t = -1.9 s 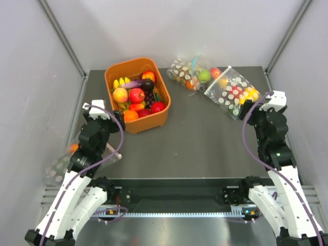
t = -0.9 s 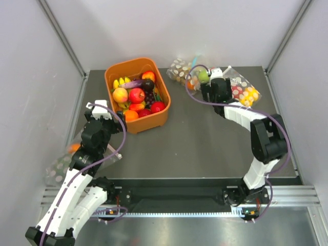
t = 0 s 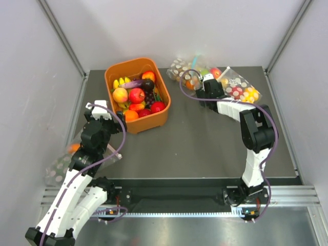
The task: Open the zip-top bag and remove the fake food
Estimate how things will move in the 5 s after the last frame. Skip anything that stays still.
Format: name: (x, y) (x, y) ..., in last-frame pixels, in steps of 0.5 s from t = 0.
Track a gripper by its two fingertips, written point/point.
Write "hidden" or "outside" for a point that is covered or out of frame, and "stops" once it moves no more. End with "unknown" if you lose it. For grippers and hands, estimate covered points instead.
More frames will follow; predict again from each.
polka-dot zip-top bag: (233, 93) (236, 94) (231, 104) (200, 130) (190, 154) (189, 158) (187, 160) (182, 158) (174, 158) (170, 160) (170, 161)
red fake tomato: (235, 92) (238, 94) hidden (199, 124) (192, 146) (191, 149) (190, 150) (187, 151) (181, 154) (178, 156) (180, 158)
yellow fake food: (249, 96) (250, 98) hidden (200, 139) (189, 161) (189, 164) (188, 166) (185, 165) (181, 166) (178, 166) (179, 167)
robot's left gripper: (104, 115)/(124, 115) (104, 115)/(123, 115) (107, 115)/(127, 116) (123, 115)/(140, 118) (169, 114)/(183, 117) (185, 111)/(198, 114) (187, 125)/(195, 126) (191, 129)/(191, 129) (179, 140)/(179, 140) (175, 143)/(175, 143) (176, 147)/(176, 147)
robot's right gripper: (204, 102)/(218, 97) (218, 99)/(218, 98) (224, 100)/(224, 100) (199, 128)/(199, 128) (195, 146)/(195, 146) (190, 152)/(190, 152) (190, 152)/(190, 152) (188, 154)/(195, 142) (196, 130)/(205, 119) (197, 144)/(199, 131) (196, 144)/(196, 133)

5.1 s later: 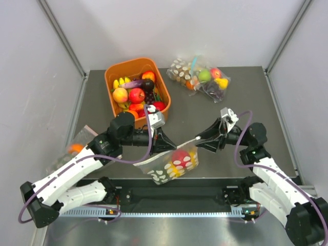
polka-dot zip-top bag: (171, 162) (174, 161) (175, 161) (175, 161) (175, 162) (175, 162) (176, 161) (179, 159) (183, 154) (191, 144) (196, 133)
red fake tomato: (180, 158) (185, 157) (184, 158) (184, 158) (184, 158) (184, 158) (184, 158) (188, 156) (191, 153) (198, 141) (201, 130)
yellow fake food: (179, 167) (184, 165) (184, 165) (184, 166) (184, 166) (184, 166) (184, 166) (187, 165) (191, 162) (198, 149) (200, 139)
robot's left gripper: (177, 147)/(177, 147) (179, 148)/(179, 148) (175, 128)/(181, 144) (195, 126)/(201, 144) (197, 124)/(204, 141) (202, 132)/(205, 141) (203, 138)/(204, 140) (198, 138)/(199, 140) (187, 137)/(188, 139) (177, 139)/(178, 140) (170, 141)/(171, 143)
robot's right gripper: (196, 143)/(195, 136) (196, 143)/(196, 142) (196, 143)/(196, 143) (197, 140)/(197, 140) (198, 142)/(198, 142) (198, 143)/(198, 143) (199, 143)/(199, 143) (201, 141)/(201, 141) (204, 135)/(204, 135) (211, 122)/(211, 122) (215, 109)/(215, 109)

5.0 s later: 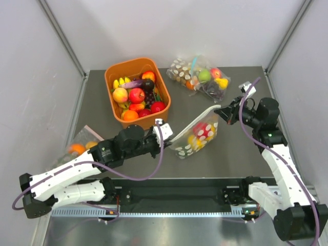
polka-dot zip-top bag: (196, 133) (198, 131) (201, 126) (204, 127) stops
red fake tomato: (201, 130) (201, 127) (205, 123) stops
yellow fake food: (200, 139) (199, 137) (203, 135) (205, 136) stops
robot's left gripper: (171, 141)/(171, 143) (178, 142)/(179, 144) (188, 136)/(189, 137) (194, 142)/(195, 144) (195, 143)/(196, 144) (195, 144)/(196, 145) (195, 145)/(197, 147) (196, 146)/(197, 148) (196, 146)/(197, 147) (195, 146)/(197, 147) (198, 149)/(199, 151)
robot's right gripper: (215, 109)/(215, 109) (211, 104)/(214, 103) (222, 109)/(233, 108) (213, 119)/(223, 119) (212, 119)/(222, 120) (212, 118)/(222, 119) (213, 118)/(223, 119) (212, 115)/(222, 116) (213, 118)/(223, 119) (213, 119)/(223, 121) (212, 120)/(222, 121)

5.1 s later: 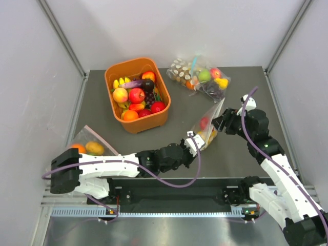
red fake tomato: (207, 124) (207, 124) (207, 124) (207, 125) (208, 125) (206, 125) (204, 122) (200, 122) (199, 124) (201, 124) (204, 126)
robot's left gripper: (199, 150)/(200, 152) (200, 150)/(200, 152) (194, 123)/(208, 136) (204, 117)/(218, 128) (205, 118)/(218, 127) (207, 121)/(207, 121) (186, 109)/(186, 109) (180, 114)/(180, 114) (188, 107)/(198, 113) (208, 114)/(213, 117) (202, 119)/(209, 124)
robot's right gripper: (212, 120)/(222, 121) (215, 120)/(215, 120) (215, 120)/(215, 120) (214, 123)/(214, 123) (216, 125)/(216, 125) (217, 126)/(217, 126) (224, 116)/(224, 116) (220, 123)/(220, 123) (217, 122)/(217, 122) stops

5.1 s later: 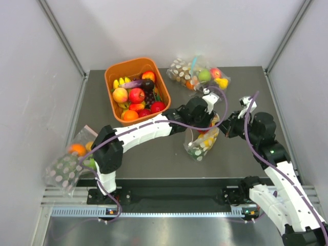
red fake tomato: (205, 126) (207, 124) (207, 125) (206, 126) (204, 124) (196, 116) (166, 91) (150, 96) stops
robot's left gripper: (202, 119)/(209, 125) (197, 119)/(210, 129) (201, 123)/(206, 127) (199, 125)/(205, 129) (198, 124)/(203, 128) (192, 119)/(198, 124) (158, 92)/(165, 95) (144, 95)/(144, 95) (139, 94)/(152, 97) (189, 113)/(199, 122) (205, 126)/(214, 134)

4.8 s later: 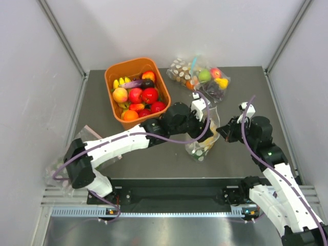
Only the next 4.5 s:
polka-dot zip-top bag: (202, 134) (203, 137) (208, 142) (211, 145) (215, 146) (218, 146) (218, 145) (219, 145) (220, 144) (214, 143)
yellow fake food: (208, 135) (209, 140) (217, 145) (217, 143) (220, 143) (223, 145) (224, 144) (226, 145) (226, 145) (222, 142)
robot's left gripper: (204, 125)/(213, 134) (201, 122)/(212, 129) (202, 135)/(212, 142) (206, 145)/(217, 154) (210, 146)/(222, 156) (218, 149)/(220, 151) (215, 147)/(215, 147) (218, 150)/(224, 156) (214, 145)/(222, 151) (203, 142)/(211, 147)
robot's right gripper: (217, 129)/(217, 129) (217, 130)/(217, 130) (219, 129)/(219, 129) (220, 130)/(220, 130) (222, 133)/(222, 133) (224, 134)/(224, 134) (226, 133)/(226, 133) (227, 134)/(227, 134) (225, 134)/(236, 134) (222, 134)/(236, 136)

